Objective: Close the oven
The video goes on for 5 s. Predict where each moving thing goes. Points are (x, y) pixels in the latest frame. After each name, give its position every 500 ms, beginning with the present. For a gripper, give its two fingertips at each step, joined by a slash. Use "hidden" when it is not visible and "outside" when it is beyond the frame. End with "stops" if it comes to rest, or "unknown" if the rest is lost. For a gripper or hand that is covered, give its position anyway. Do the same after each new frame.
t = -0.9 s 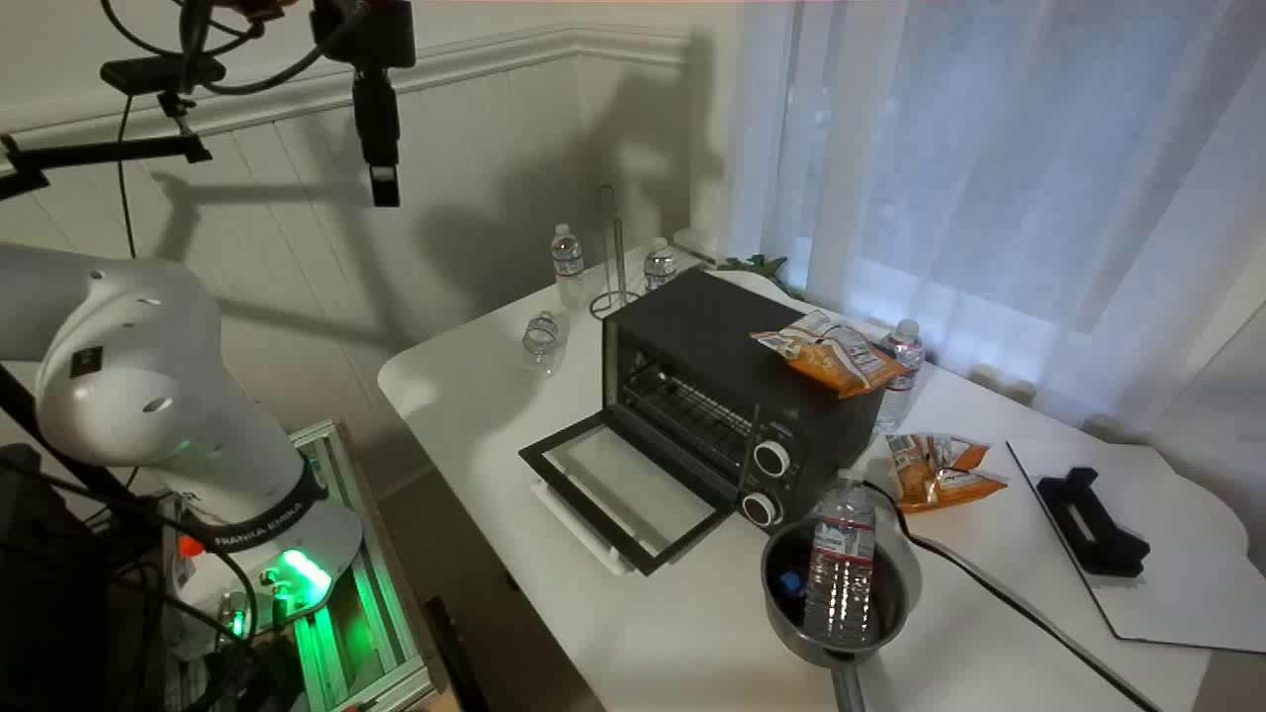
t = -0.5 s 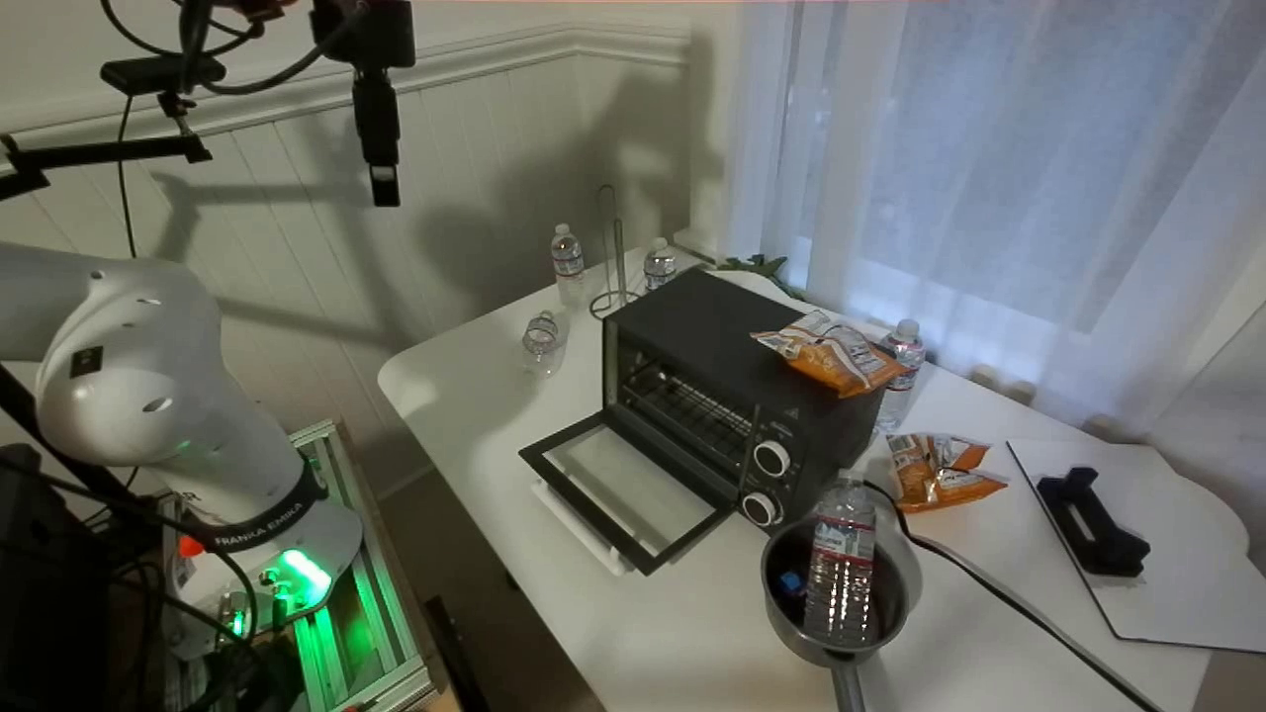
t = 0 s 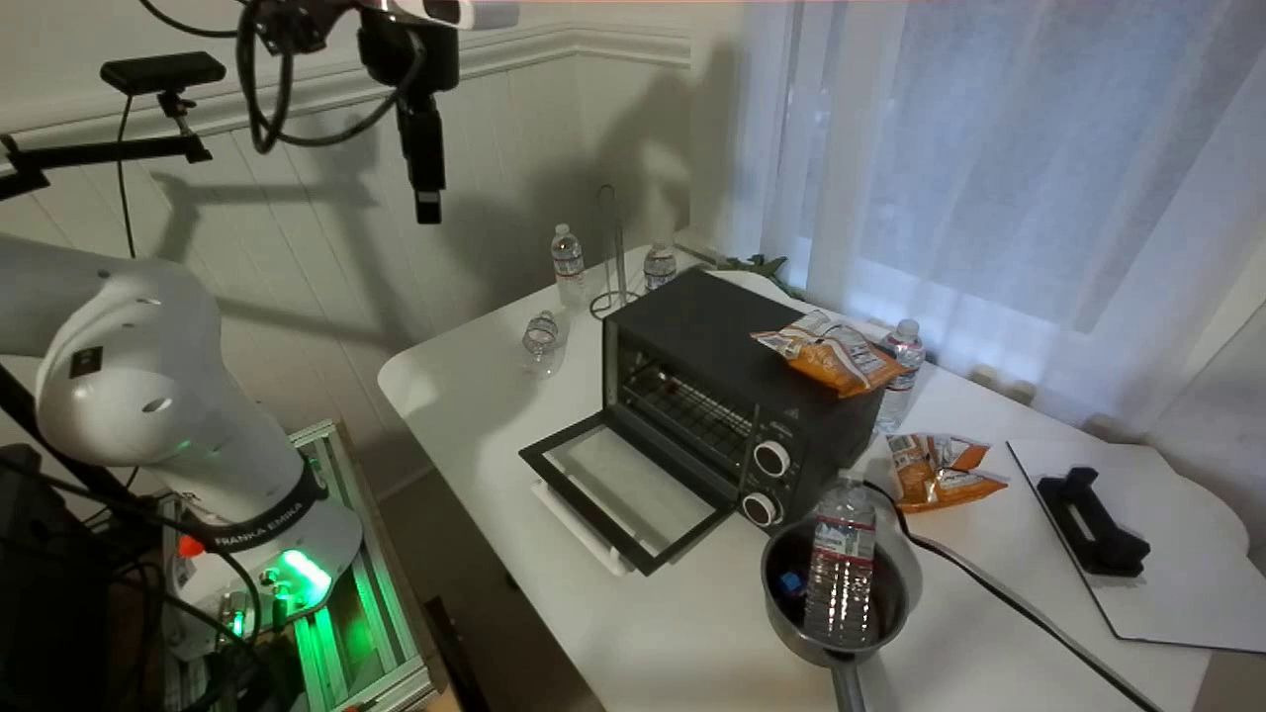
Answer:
gripper: (432, 222)/(425, 186) (509, 304)/(488, 242) (540, 381)/(519, 311) (581, 453)/(574, 377) (598, 477)/(594, 399) (617, 502)/(607, 426) (654, 551)/(644, 481) (683, 576)/(673, 507) (670, 573)/(661, 507) (650, 565)/(644, 500) (650, 544)/(647, 480)

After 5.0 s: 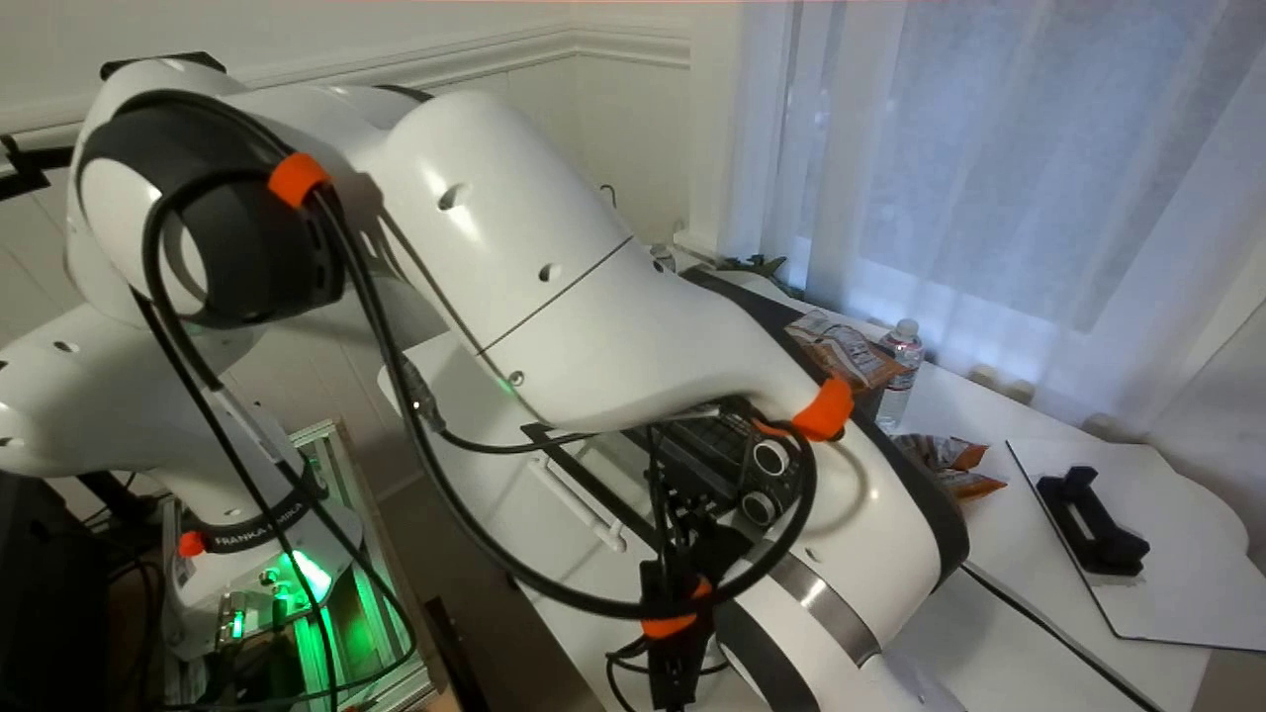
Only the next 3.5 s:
toaster oven glass door: (625, 471) (642, 449) (659, 428) (671, 413) stops
gripper: (650, 544)/(647, 480) (667, 494)/(667, 435) (705, 447)/(706, 394) (705, 445)/(706, 391) (713, 474)/(706, 401) (702, 465)/(677, 381) (682, 409)/(640, 337) unknown

